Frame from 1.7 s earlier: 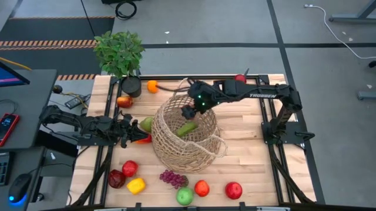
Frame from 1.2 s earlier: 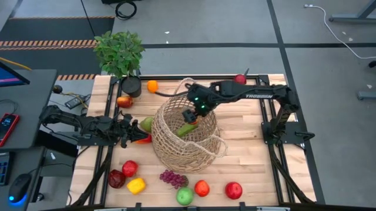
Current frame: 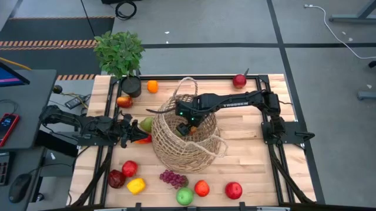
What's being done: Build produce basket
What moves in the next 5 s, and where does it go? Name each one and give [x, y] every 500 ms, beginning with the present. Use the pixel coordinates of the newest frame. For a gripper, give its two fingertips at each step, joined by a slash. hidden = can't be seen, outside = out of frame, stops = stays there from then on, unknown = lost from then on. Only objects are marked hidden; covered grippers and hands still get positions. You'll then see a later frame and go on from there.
robot's right gripper: [184, 134]/[192, 128] [192, 142]/[199, 133] [189, 142]/[197, 133] [183, 123]/[189, 114] [200, 96]/[207, 86] [212, 85]/[221, 75] [219, 69]/[230, 60] [226, 72]/[238, 66] [231, 76]/[243, 71] [230, 77]/[242, 74] [231, 80]/[244, 77]

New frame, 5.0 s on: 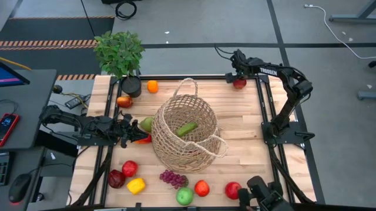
dark red pomegranate: [239, 81] [239, 83] [239, 85] [237, 86] [234, 87] [232, 87] [222, 91] [218, 79] [219, 79] [216, 87] [212, 93]
robot's right gripper: [231, 80]/[244, 77] [232, 84]/[244, 81] [230, 86]/[241, 82] [228, 87]/[239, 83] [225, 91]/[236, 86] [223, 84]/[235, 82] [214, 89]/[222, 86] [219, 72]/[211, 71] [230, 70]/[217, 66] [222, 84]/[210, 78] [219, 90]/[207, 84]

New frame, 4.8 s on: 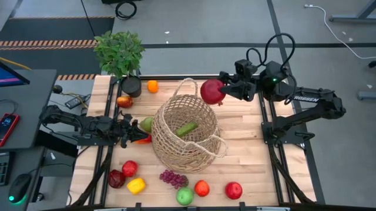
dark red pomegranate: [213, 91] [211, 95] [208, 98] [206, 101] [192, 104] [180, 116] [170, 133] [164, 135] stops
green cucumber: [186, 129] [186, 129] [186, 129] [186, 129] [186, 129] [183, 126] [179, 122] stops
robot's right gripper: [220, 88]/[208, 83] [218, 91]/[206, 85] [215, 94]/[203, 89] [212, 97]/[199, 91] [191, 106]/[183, 95] [182, 110]/[180, 98] [184, 113]/[184, 101] [193, 133]/[195, 120] [196, 116]/[196, 102] [218, 119]/[215, 104] [241, 128]/[235, 115]

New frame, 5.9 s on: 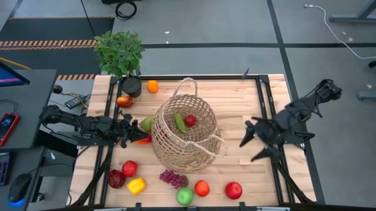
red apple: [233, 190] [233, 190] [233, 190] [233, 190] [232, 189] [231, 187] [230, 183] [231, 177] [234, 173] [237, 171] [241, 169]
robot's right gripper: [253, 163]/[241, 150] [262, 187]/[245, 174] [254, 202]/[238, 191] [245, 207]/[232, 196] [242, 201]/[228, 189] [237, 195]/[225, 183] [234, 192]/[224, 179] [234, 187]/[225, 173] [237, 185]/[229, 171] [241, 180]/[233, 166] [244, 178]/[237, 163]

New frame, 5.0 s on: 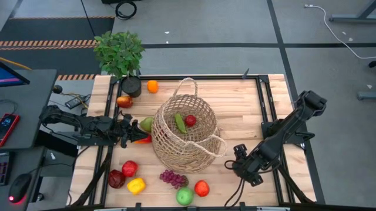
red apple: [241, 169] hidden hidden hidden [256, 173] [254, 176] [241, 157] [227, 126] [225, 106] [218, 95] [205, 99]
robot's right gripper: [244, 178]/[237, 163] [244, 179]/[238, 163] [252, 176]/[245, 161] [252, 175]/[246, 160] [260, 183]/[252, 169] [261, 188]/[249, 175] [252, 158]/[233, 149] [237, 125]/[222, 118] [233, 106]/[219, 97] [223, 104]/[222, 82] [206, 112]/[206, 92]

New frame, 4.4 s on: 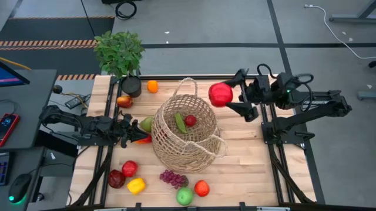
red apple: [220, 94] [209, 97] [194, 107] [184, 117] [184, 124] [184, 131] [186, 137] [190, 141] [194, 145] stops
robot's right gripper: [225, 103]/[221, 83] [209, 109]/[210, 88] [194, 117]/[193, 99] [185, 126]/[181, 111] [185, 131]/[180, 117] [186, 140]/[180, 125] [187, 144]/[180, 129] [177, 131]/[174, 114] [176, 105]/[181, 87] [200, 73]/[212, 57] [226, 88]/[229, 74]

